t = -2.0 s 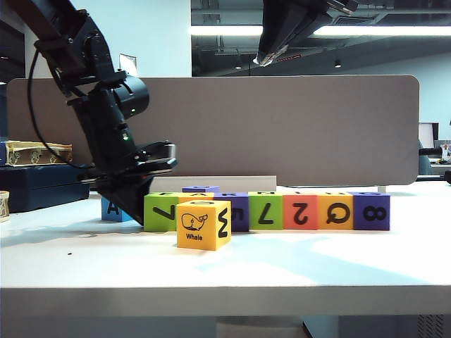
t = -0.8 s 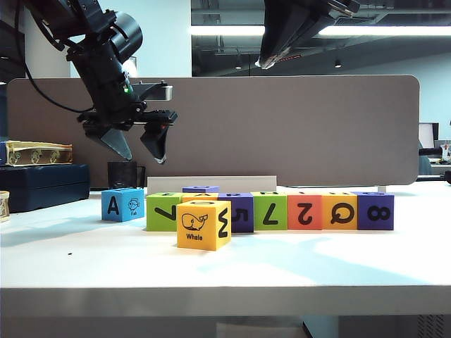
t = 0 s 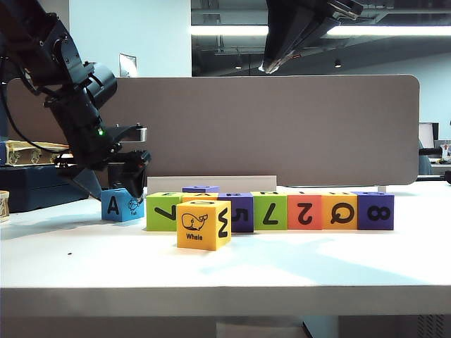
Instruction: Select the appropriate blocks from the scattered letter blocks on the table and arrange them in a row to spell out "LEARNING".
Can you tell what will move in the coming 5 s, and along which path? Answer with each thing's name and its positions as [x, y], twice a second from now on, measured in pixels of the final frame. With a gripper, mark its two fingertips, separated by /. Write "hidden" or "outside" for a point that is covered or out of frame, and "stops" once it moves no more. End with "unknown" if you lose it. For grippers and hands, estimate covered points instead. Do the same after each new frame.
blue A block: [123, 205] [119, 204] [120, 194] [128, 200] [130, 209] stops
robot's left gripper: [103, 198]/[141, 201] [103, 201]/[128, 202] [101, 191]/[130, 188] [115, 202]/[145, 198] [115, 209]/[147, 206] [110, 212]/[150, 207] [118, 172]/[150, 169] [140, 184]/[142, 184] [136, 197]/[138, 197] [138, 183]/[140, 184] [102, 192]/[104, 193]

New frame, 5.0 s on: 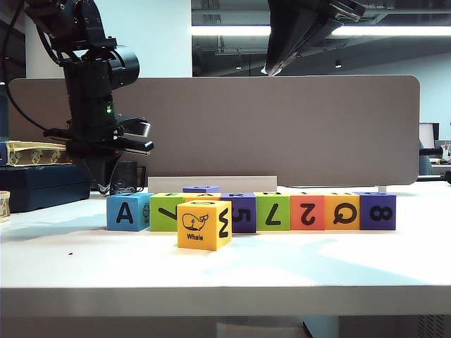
blue A block: [129, 212] [131, 212] [132, 212] [137, 213] stops
robot's left gripper: [103, 192]/[105, 192] [114, 197]/[116, 197] [115, 200]/[117, 200] [121, 200]/[123, 200] [121, 149]/[123, 148] [192, 88]/[194, 88] [197, 89]/[199, 88] stops
robot's right gripper: [264, 76]/[264, 76] [265, 76]/[265, 76] [265, 76]/[265, 76] [265, 76]/[265, 76] [285, 60]/[285, 60] [299, 48]/[299, 48] [300, 49]/[300, 49] [300, 49]/[300, 49] [303, 46]/[303, 46] [383, 13]/[383, 13] outside

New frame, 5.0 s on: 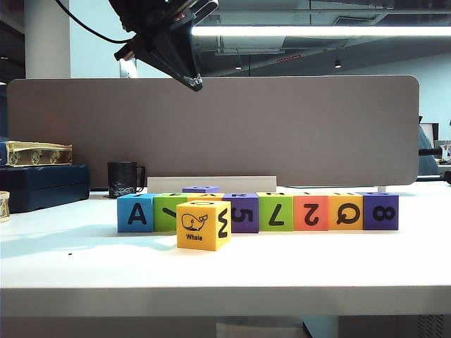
robot's left gripper: [198, 89]/[200, 88] [198, 89]/[200, 88] [198, 89]/[199, 88] [198, 88]/[200, 87] [198, 88]/[200, 87] [182, 36]/[184, 36] [129, 17]/[131, 16] [21, 32]/[23, 32] outside outside outside

